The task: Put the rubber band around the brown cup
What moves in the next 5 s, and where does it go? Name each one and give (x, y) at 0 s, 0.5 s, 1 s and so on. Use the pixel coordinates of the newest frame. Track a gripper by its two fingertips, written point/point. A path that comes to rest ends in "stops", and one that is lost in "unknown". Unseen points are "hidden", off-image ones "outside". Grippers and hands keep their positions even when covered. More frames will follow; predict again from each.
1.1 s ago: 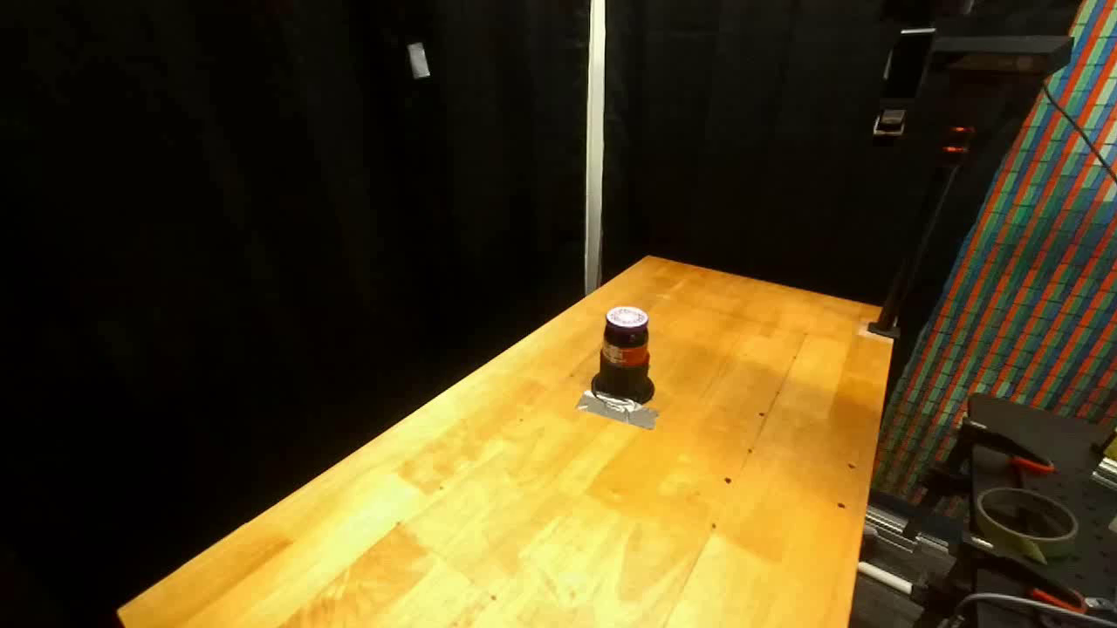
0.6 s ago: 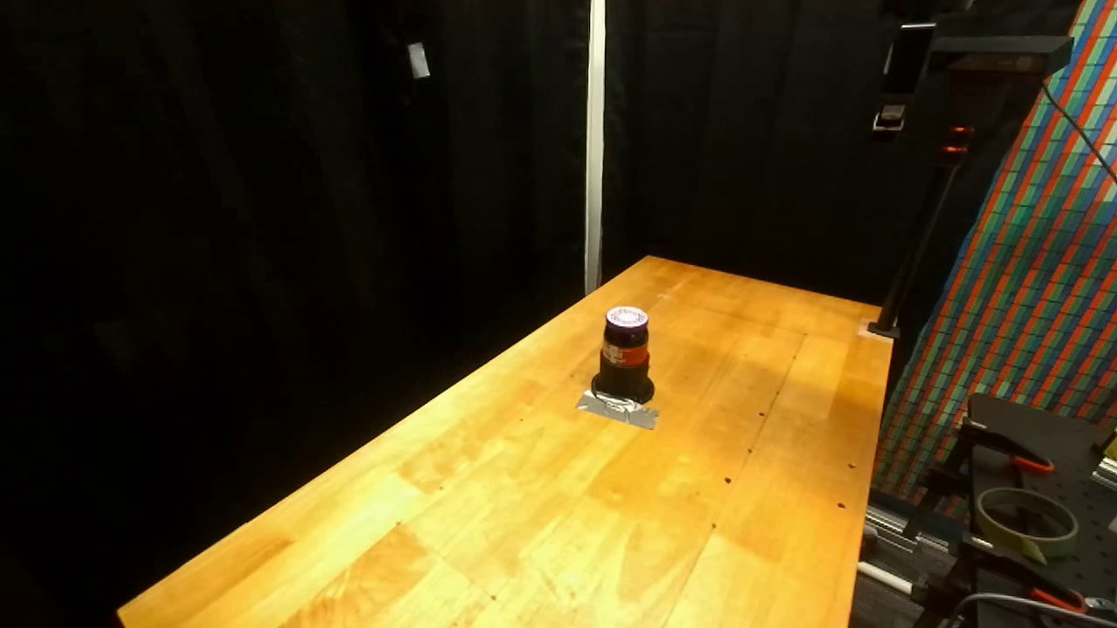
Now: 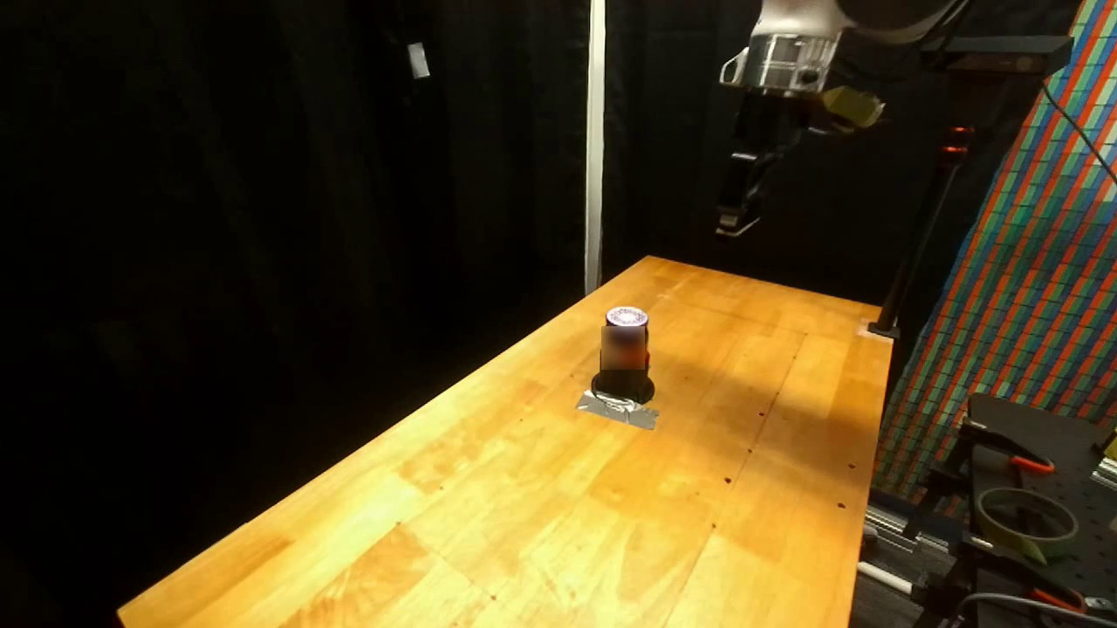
thin rubber band: (738, 227) (640, 297) (606, 306) (617, 313) (619, 317) (618, 318) (618, 318) (626, 318) (635, 319) (641, 323) (643, 329)
gripper: (745, 229)/(726, 242) (653, 293)/(628, 311) (616, 299)/(590, 320) (630, 307)/(605, 330) (636, 311)/(609, 331) (635, 318)/(607, 337) (637, 315)/(610, 334) (628, 313)/(600, 331) (644, 316)/(619, 333) (676, 324)/(655, 340) (674, 332)/(650, 348)

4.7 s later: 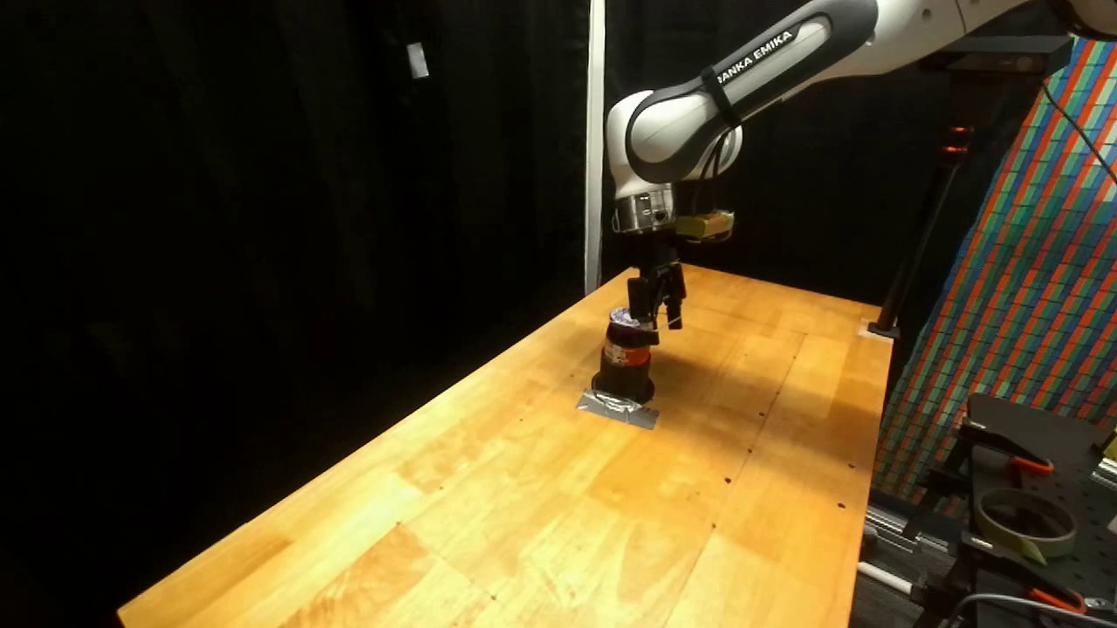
gripper: (677, 328)/(656, 344) (675, 333)/(650, 351) (677, 335)/(647, 354) (673, 343)/(642, 362) (668, 341)/(635, 361) (660, 351)/(640, 364) (657, 355)/(655, 356) (656, 350)/(652, 351) (655, 342)/(652, 343) (667, 332)/(664, 333) (672, 326)/(670, 326)

